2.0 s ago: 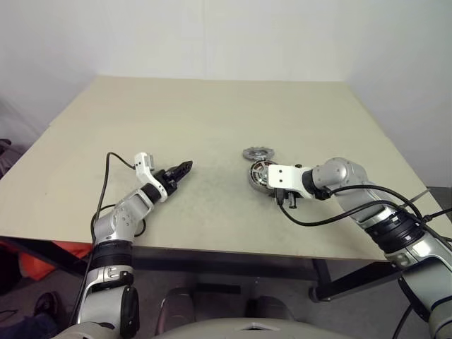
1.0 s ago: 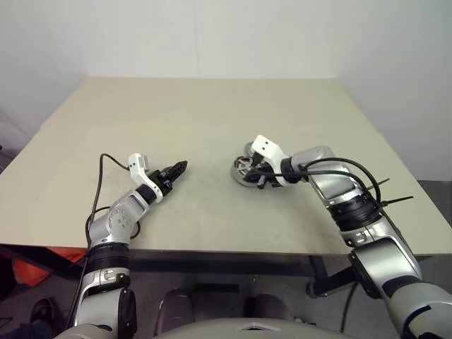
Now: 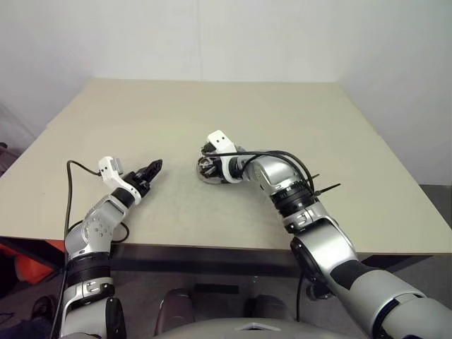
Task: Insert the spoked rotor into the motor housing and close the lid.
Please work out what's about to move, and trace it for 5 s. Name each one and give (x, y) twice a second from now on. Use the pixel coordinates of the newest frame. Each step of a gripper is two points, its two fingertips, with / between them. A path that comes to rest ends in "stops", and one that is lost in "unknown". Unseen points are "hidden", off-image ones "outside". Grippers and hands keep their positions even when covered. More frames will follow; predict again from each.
motor housing with spoked rotor: (213, 169) (213, 162) (210, 160) (205, 164) stops
round gray metal lid: (234, 155) hidden hidden hidden (232, 153) (232, 153) (232, 152) (231, 151) (228, 150) (219, 149) (210, 148)
left gripper: (162, 160)/(161, 165) (165, 161)/(164, 166) (165, 163)/(164, 169) (168, 162)/(166, 167) (183, 150)/(179, 152) (193, 149)/(179, 148) (191, 154)/(177, 153) (189, 158)/(175, 158) (187, 161)/(173, 160) (181, 160)/(167, 160) (176, 158)/(161, 159)
right gripper: (203, 174)/(206, 153) (200, 158)/(206, 153) (197, 154)/(201, 148) (199, 146)/(203, 149) (240, 146)/(245, 150) (245, 153)/(251, 163) (238, 146)/(245, 159) (231, 139)/(238, 155) (224, 135)/(231, 152) (209, 136)/(216, 151) (194, 137)/(202, 149)

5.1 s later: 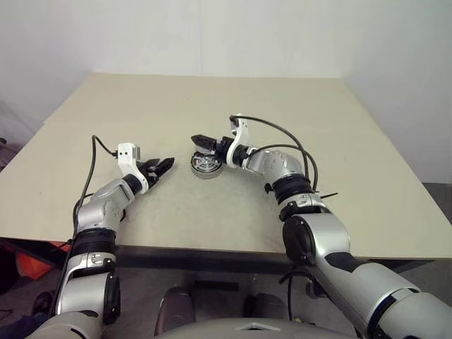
motor housing with spoked rotor: (206, 164) (205, 164) (204, 164) (204, 164) (204, 164) (202, 164) (201, 165) (201, 165) (202, 167) (204, 170) (205, 182)
left gripper: (174, 158)/(160, 159) (174, 162)/(159, 163) (174, 165)/(159, 167) (176, 166)/(162, 168) (179, 167)/(165, 169) (177, 169)/(162, 170) stops
right gripper: (191, 138)/(199, 149) (195, 144)/(206, 144) (196, 151)/(209, 142) (212, 173)/(216, 153) (225, 191)/(222, 162) (219, 190)/(218, 158) (217, 189)/(215, 157) (216, 185)/(213, 156) (214, 183)/(213, 157) (214, 184)/(213, 160) (212, 194)/(212, 171)

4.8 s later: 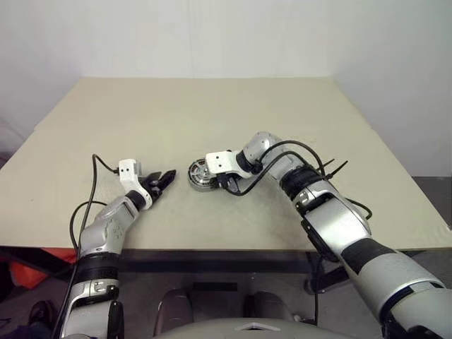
motor housing with spoked rotor: (205, 175) (205, 192) (203, 194) (206, 194) (210, 194) (210, 194) (210, 194) (209, 194) stops
right gripper: (213, 187)/(212, 165) (210, 203)/(212, 181) (203, 210)/(207, 186) (206, 156)/(213, 147) (256, 185)/(260, 186) (254, 183)/(260, 182) (251, 176)/(261, 172) (236, 181)/(251, 171) (229, 183)/(245, 173) (224, 185)/(240, 176) (220, 188)/(233, 174)

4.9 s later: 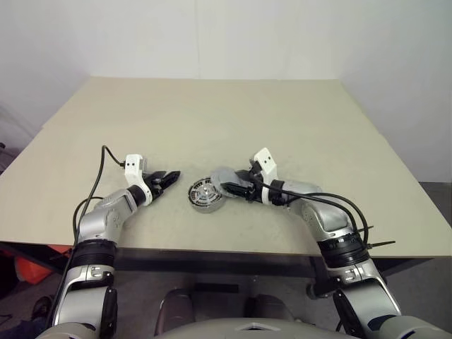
motor housing with spoked rotor: (206, 196) (209, 200) (210, 202) (211, 203) (211, 204) stops
round gray metal lid: (227, 182) (221, 193) (218, 196) (214, 199) (212, 201) stops
right gripper: (220, 185)/(235, 173) (216, 200)/(225, 179) (213, 204)/(219, 182) (210, 207)/(213, 185) (208, 210)/(210, 186) (209, 208)/(211, 185) (211, 209)/(212, 187) stops

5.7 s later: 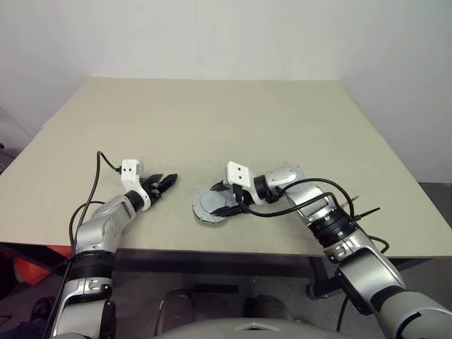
left gripper: (177, 174)/(163, 174) (177, 174)/(163, 175) (177, 174)/(163, 175) (179, 175)/(164, 176) (187, 179)/(176, 181) (202, 190)/(197, 195) (201, 200)/(196, 205) (202, 201)/(197, 206) (203, 198)/(198, 203) (193, 187)/(188, 193) (179, 180)/(175, 185)
right gripper: (210, 213)/(210, 189) (210, 214)/(210, 190) (210, 215)/(209, 191) (210, 215)/(209, 191) (212, 215)/(211, 191) (211, 215)/(210, 191) (210, 215)/(210, 191) (208, 206)/(210, 180) (211, 197)/(218, 172) (216, 204)/(224, 179) (210, 213)/(218, 185)

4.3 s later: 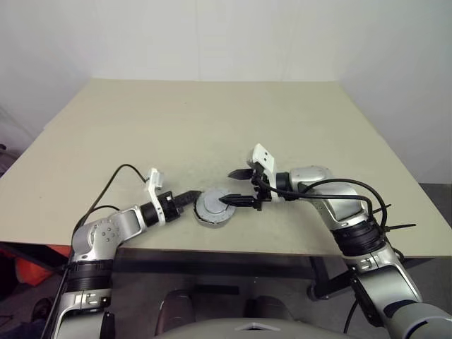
left gripper: (201, 192)/(196, 197) (181, 180)/(177, 186) (175, 179)/(172, 184) (174, 180)/(170, 185) (174, 182)/(171, 187) (174, 183)/(171, 188) stops
right gripper: (219, 199)/(227, 176) (210, 212)/(218, 184) (210, 214)/(217, 186) (210, 213)/(215, 189) (208, 212)/(212, 188) (205, 211)/(210, 187) (205, 213)/(208, 190) (206, 215)/(210, 192) (206, 215)/(210, 191) (206, 217)/(208, 193) (206, 219)/(208, 195)

